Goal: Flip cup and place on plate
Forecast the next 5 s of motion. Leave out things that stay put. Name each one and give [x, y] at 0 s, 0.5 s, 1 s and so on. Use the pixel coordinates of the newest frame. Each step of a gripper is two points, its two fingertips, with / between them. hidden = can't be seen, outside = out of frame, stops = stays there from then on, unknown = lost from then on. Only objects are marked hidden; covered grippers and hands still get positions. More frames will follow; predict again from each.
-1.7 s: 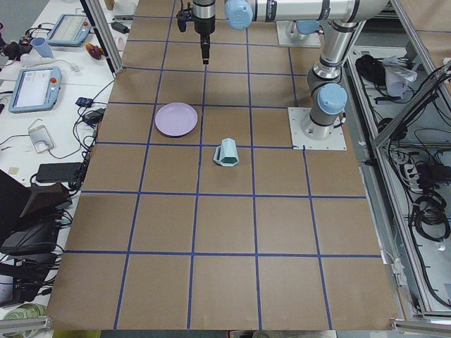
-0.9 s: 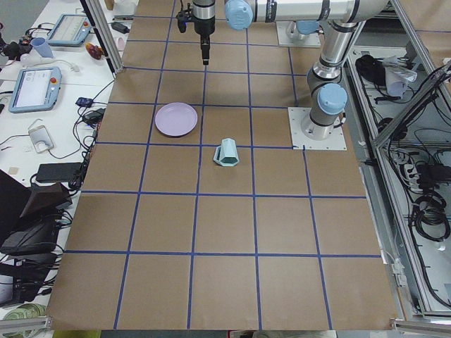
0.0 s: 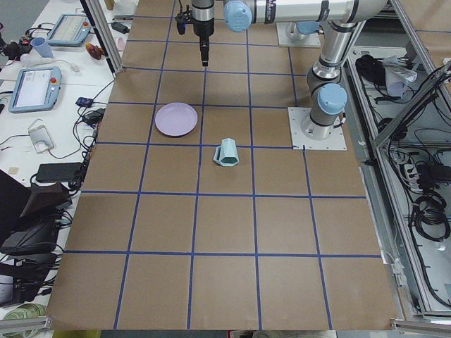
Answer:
robot's left gripper: [205, 67]/[205, 53] [205, 68]/[204, 54] [205, 68]/[204, 54] [204, 70]/[203, 56] [204, 71]/[203, 57] [203, 76]/[202, 61] [203, 89]/[201, 73] [206, 112]/[203, 94] [213, 133]/[210, 114] [220, 154]/[218, 133] [224, 166]/[222, 145]

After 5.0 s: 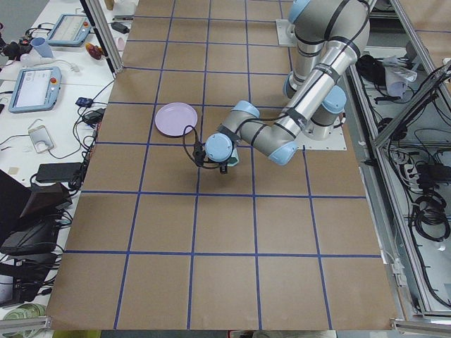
mint green faceted cup: [227, 153] [227, 153] [227, 153] hidden hidden hidden hidden [215, 149] [205, 140] [185, 120] [173, 109]
robot's left gripper: [224, 166]/[222, 145] [222, 165]/[220, 145] [225, 163]/[222, 144] [227, 162]/[224, 143] [226, 159]/[222, 140] [225, 153]/[223, 143] [222, 150]/[221, 146] [216, 147]/[216, 145] [209, 139]/[209, 137] [187, 119]/[187, 117] [173, 100]/[173, 98]

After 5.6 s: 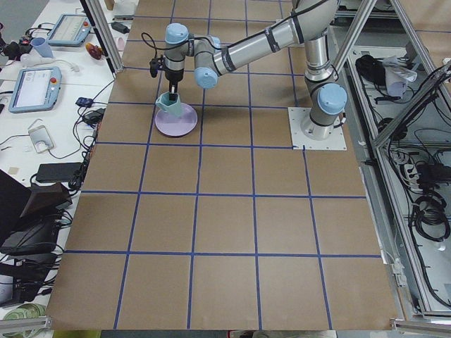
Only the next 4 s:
mint green faceted cup: [170, 105] [172, 109] [174, 113] stops
robot's left gripper: [172, 100]/[173, 99] [176, 105]/[176, 104] [177, 108]/[177, 106] [177, 110]/[178, 97] [177, 101]/[178, 87] [181, 84]/[182, 70] [192, 73]/[193, 58] [202, 70]/[202, 55] [204, 69]/[204, 55]

